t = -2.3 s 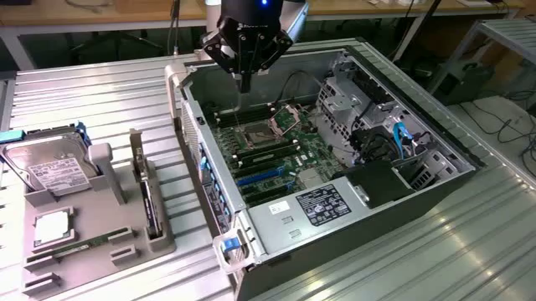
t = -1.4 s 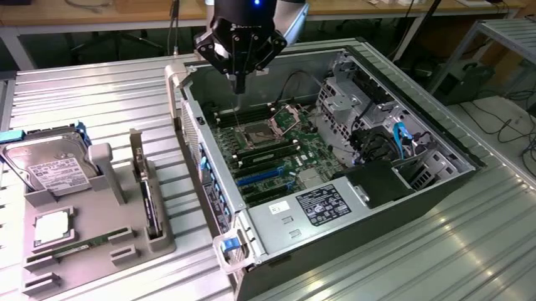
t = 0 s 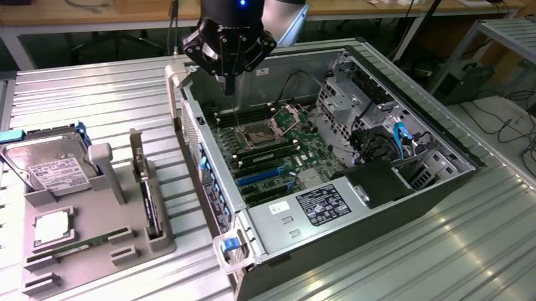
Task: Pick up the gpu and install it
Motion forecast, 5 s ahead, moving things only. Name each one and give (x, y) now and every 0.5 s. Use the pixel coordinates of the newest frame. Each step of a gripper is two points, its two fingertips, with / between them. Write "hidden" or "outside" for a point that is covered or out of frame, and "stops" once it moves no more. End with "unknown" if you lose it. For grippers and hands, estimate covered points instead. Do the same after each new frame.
gripper: (228, 92)/(228, 92) (223, 93)/(223, 93) (218, 94)/(218, 94) (213, 95)/(213, 95) (211, 97)/(210, 97) (208, 100)/(208, 100) (207, 103)/(206, 103) (205, 107)/(204, 107) (203, 112)/(203, 112) (200, 116)/(200, 117) (196, 121)/(196, 121)

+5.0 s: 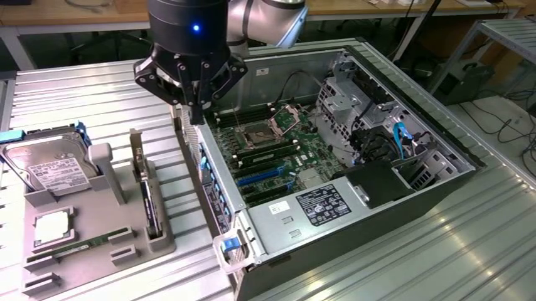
gripper: (196, 121)/(196, 121) (191, 125)/(191, 125) (179, 127)/(178, 128) (170, 128)/(169, 128) (159, 130)/(159, 130) (148, 132)/(148, 132) (139, 134)/(138, 134) (133, 135)/(132, 135) stops

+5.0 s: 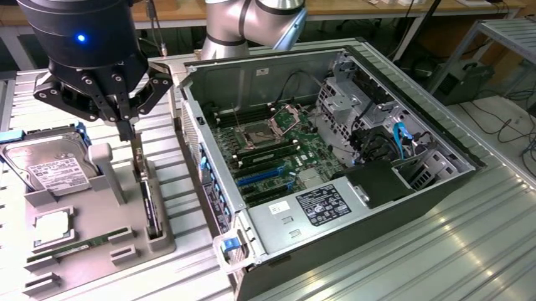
gripper: (129, 135)/(129, 135) (129, 135)/(129, 135) (135, 135)/(123, 137) (142, 133)/(115, 137) (151, 130)/(103, 137) (151, 130)/(104, 138) (152, 132)/(105, 141) (150, 134)/(104, 144) (148, 136)/(102, 145) (145, 139)/(99, 148) (143, 142)/(97, 151)

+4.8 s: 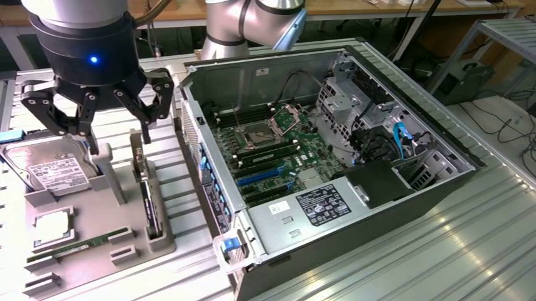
gripper: (144, 141)/(98, 150) (143, 144)/(97, 153) (144, 149)/(99, 158) (145, 153)/(101, 162) (146, 157)/(103, 166) (148, 161)/(106, 170) (149, 165)/(107, 174) (151, 170)/(110, 179) (152, 173)/(113, 182) (155, 175)/(115, 184) (158, 176)/(119, 186)

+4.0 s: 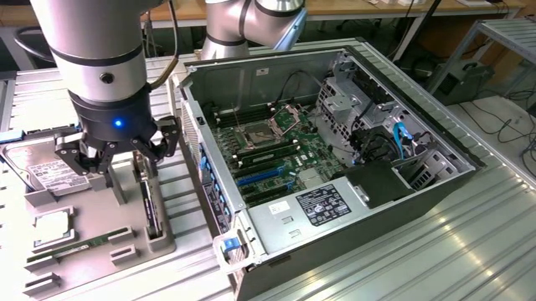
gripper: (152, 173)/(113, 182) (155, 175)/(115, 184) (158, 176)/(119, 186) (159, 180)/(121, 190) (160, 183)/(123, 193) (161, 187)/(125, 197) (162, 190)/(126, 200) (162, 193)/(127, 203) (161, 196)/(131, 205) (158, 199)/(136, 205) (158, 200)/(137, 207)

